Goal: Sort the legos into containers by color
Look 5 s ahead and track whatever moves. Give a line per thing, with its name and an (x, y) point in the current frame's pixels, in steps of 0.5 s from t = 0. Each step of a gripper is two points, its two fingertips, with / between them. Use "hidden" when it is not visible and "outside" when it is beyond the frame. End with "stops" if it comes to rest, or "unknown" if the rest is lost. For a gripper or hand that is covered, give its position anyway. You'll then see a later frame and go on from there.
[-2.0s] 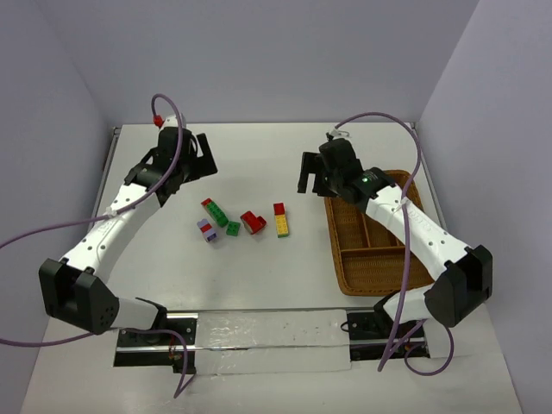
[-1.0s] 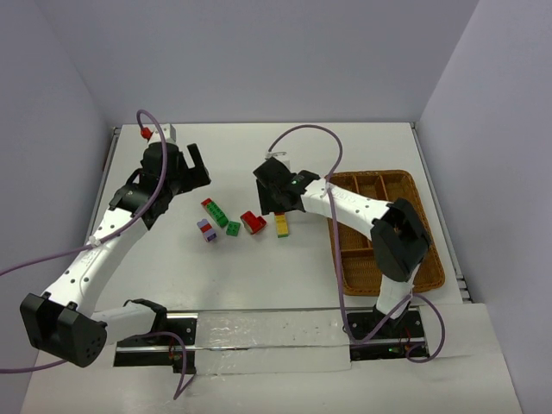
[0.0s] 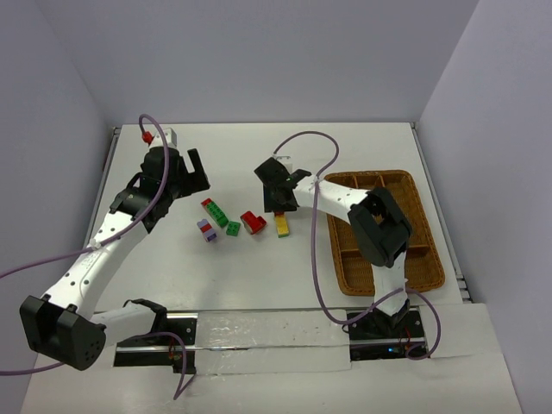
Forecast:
small red lego brick: (279, 209) (279, 209) (279, 207) (275, 200) (271, 171) (264, 170) (263, 166) (262, 165) (262, 165) (277, 165) (331, 174)
long yellow lego plate: (280, 221) (280, 221) (280, 220) (276, 213) (273, 186) (266, 185) (263, 180) (262, 179) (261, 179) (257, 179) (257, 173)
small green lego brick: hidden hidden hidden hidden (262, 175) (254, 174) (251, 169) (250, 169) (249, 168) (246, 168) (247, 161)
small green lego brick: (282, 232) (281, 231) (281, 231) (277, 224) (269, 199) (262, 199) (260, 196) (259, 195) (258, 194) (255, 194) (254, 186)
robot's left gripper: (176, 184)/(205, 176) (175, 183)/(204, 176) (176, 184)/(205, 176) (184, 184)/(208, 177) (216, 182)/(227, 174) (240, 180)/(243, 175) (251, 177)/(251, 171) (258, 178)/(256, 173) (260, 177)/(258, 174) (256, 178)/(254, 174) (253, 171)/(255, 168)
robot's right gripper: (272, 209)/(285, 209) (271, 212)/(288, 211) (275, 209)/(285, 208) (270, 198)/(280, 197) (267, 171)/(273, 172) (261, 169)/(265, 171) (259, 164)/(263, 166) (258, 164)/(261, 166) (256, 164)/(259, 166) (271, 163)/(275, 165) (327, 170)/(336, 174)

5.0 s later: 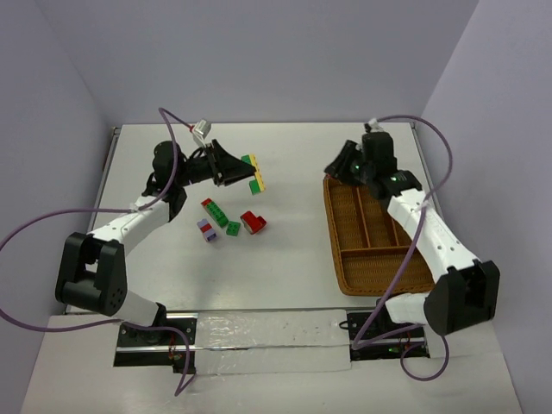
small red lego brick: (331, 174) (347, 202) (346, 212) (346, 214) hidden hidden hidden hidden hidden hidden hidden
long yellow lego plate: (257, 173) (258, 171) (258, 171) (256, 166) (255, 166) (255, 166) (258, 165) (258, 166) (255, 166) (256, 167) (269, 170)
robot's left gripper: (253, 171)/(255, 167) (253, 168)/(255, 165) (252, 170)/(255, 167) (249, 165)/(253, 162) (247, 166)/(252, 162) (247, 166)/(251, 162) (240, 169)/(251, 160) (235, 157)/(243, 149) (239, 159)/(245, 153) (241, 157)/(243, 155) (239, 155)/(241, 152)
robot's right gripper: (327, 170)/(336, 174) (343, 199)/(352, 203) (336, 191)/(355, 197) (268, 190)/(292, 182) (244, 184)/(265, 175) (248, 181)/(258, 177) (252, 178)/(262, 175) (253, 180)/(263, 176) (250, 182)/(261, 178) (250, 182)/(260, 179) (268, 184)/(278, 182)

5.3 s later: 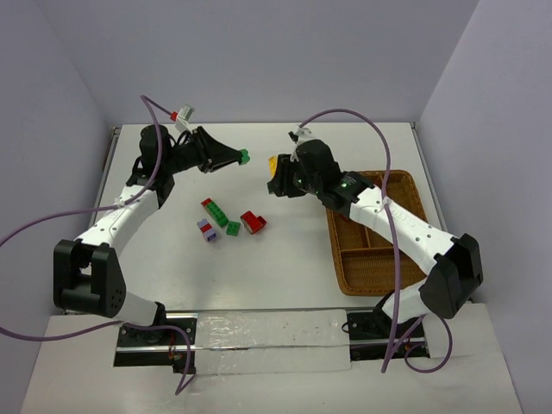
long yellow lego plate: (276, 173) hidden hidden hidden hidden hidden (282, 196) (282, 196) (282, 196) (275, 192) (257, 186)
small green lego brick: (243, 157) (247, 168) (258, 177) (252, 189) (245, 201) stops
small green lego brick: (273, 187) (298, 216) (299, 219) (299, 218) (298, 217) hidden (285, 210) (285, 210) (285, 210) (277, 203) (263, 197)
robot's left gripper: (239, 156)/(241, 153) (243, 169)/(247, 166) (254, 176)/(259, 174) (242, 194)/(248, 192) (233, 200)/(248, 197) (239, 178)/(260, 173) (261, 188)/(277, 178) (276, 193)/(289, 183) (279, 193)/(287, 186) (279, 190)/(284, 187) (250, 179)/(256, 174)
robot's right gripper: (272, 185)/(282, 184) (295, 213)/(305, 212) (297, 217)/(307, 216) (298, 216)/(308, 215) (296, 215)/(307, 214) (290, 207)/(300, 205) (283, 208)/(293, 205) (281, 209)/(290, 206) (280, 210)/(290, 206) (274, 212)/(295, 204) (276, 200)/(300, 192)

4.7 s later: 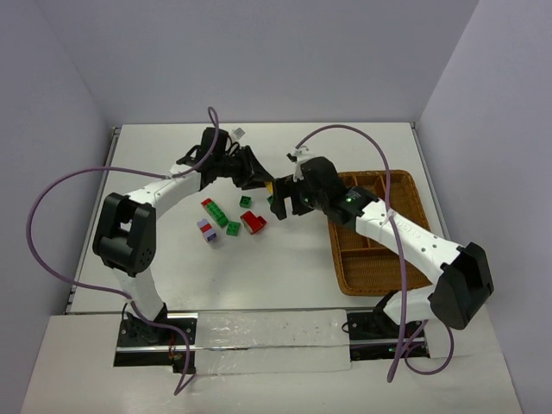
long yellow lego plate: (272, 190) (250, 184) (254, 175) (257, 173) (256, 172) (255, 173) (254, 173) (256, 170) (262, 171) (282, 179) (303, 190)
small green lego brick: (273, 200) (257, 195) (259, 187) (261, 186) (261, 185) (260, 185) (261, 187) (277, 193) (325, 194) (370, 196) (370, 202)
robot's left gripper: (268, 184)/(273, 179) (244, 182)/(250, 176) (248, 170)/(254, 165) (251, 168)/(257, 164) (250, 167)/(257, 163) (249, 170)/(256, 167) (248, 169)/(255, 165) (248, 169)/(255, 165) (250, 163)/(257, 159) (279, 168)/(286, 166) (300, 185)/(307, 184)
robot's right gripper: (272, 208)/(297, 199) (274, 199)/(298, 193) (265, 185)/(284, 196) (260, 188)/(277, 201) (255, 182)/(270, 195) (258, 180)/(267, 190) (259, 181)/(266, 188) (261, 191)/(270, 194) (350, 187)/(359, 193) (378, 194)/(386, 201) (372, 187)/(391, 203)

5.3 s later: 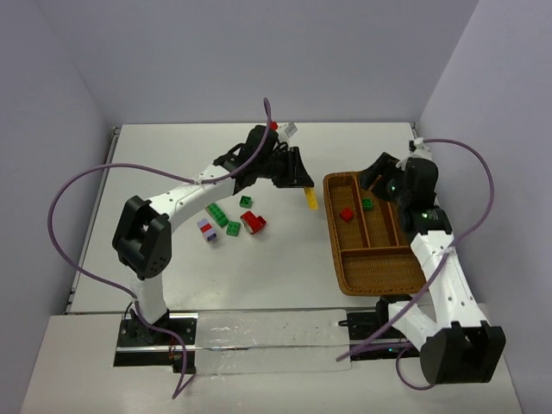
long yellow lego plate: (310, 195) hidden hidden hidden hidden hidden (399, 211) stops
small green lego brick: (245, 202) (245, 202) (245, 202) (245, 202) (245, 202) (245, 202) (245, 202) (245, 202) (245, 202) (262, 192) (309, 183)
robot's left gripper: (306, 185)/(313, 184) (314, 179)/(321, 178) (313, 178)/(321, 177) (256, 168)/(279, 161) (228, 182)/(255, 178) (226, 185)/(252, 182) (224, 187)/(251, 184) (228, 197)/(253, 196) (238, 202)/(254, 203) (254, 191)/(262, 192) (311, 179)/(318, 178)
robot's right gripper: (358, 174)/(375, 182) (309, 202)/(327, 198) (316, 197)/(319, 196) (363, 186)/(367, 187) (404, 196)/(407, 196) (405, 210)/(414, 212) (398, 202)/(416, 207) (373, 166)/(394, 172) (371, 168)/(393, 174) (374, 167)/(396, 173) (388, 161)/(409, 169)

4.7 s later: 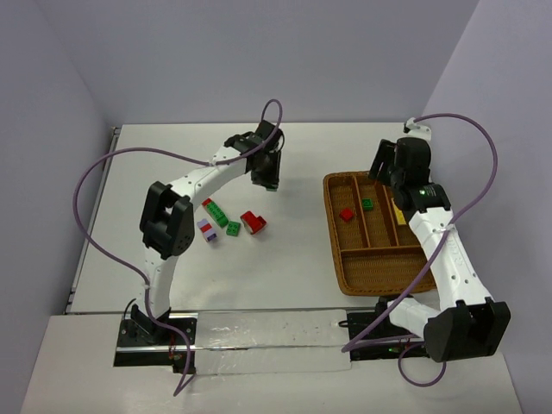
small green lego brick: (272, 186) (334, 180) (364, 200) (372, 223) (373, 235) (373, 235) hidden (373, 235) hidden (373, 235) (373, 235)
rounded red lego stack with flower print: (253, 223) (253, 223) (253, 223) (253, 223) (253, 223) (253, 223) (253, 223) (253, 223) (255, 218) (269, 198) (275, 191)
robot's left gripper: (268, 186)/(276, 186) (327, 178)/(334, 176) (365, 202)/(370, 200) (367, 211)/(382, 203) (353, 211)/(371, 207) (242, 190)/(267, 186) (180, 195)/(204, 182) (180, 202)/(203, 189) (179, 201)/(202, 189) (196, 192)/(217, 186) (242, 193)/(260, 201)
robot's right gripper: (376, 166)/(398, 171) (393, 158)/(414, 168) (397, 157)/(418, 168) (392, 160)/(413, 170) (392, 161)/(412, 171) (373, 162)/(394, 170) (256, 227)/(274, 215) (239, 224)/(257, 211) (246, 225)/(254, 218) (276, 176)/(285, 176) (275, 187)/(281, 189)

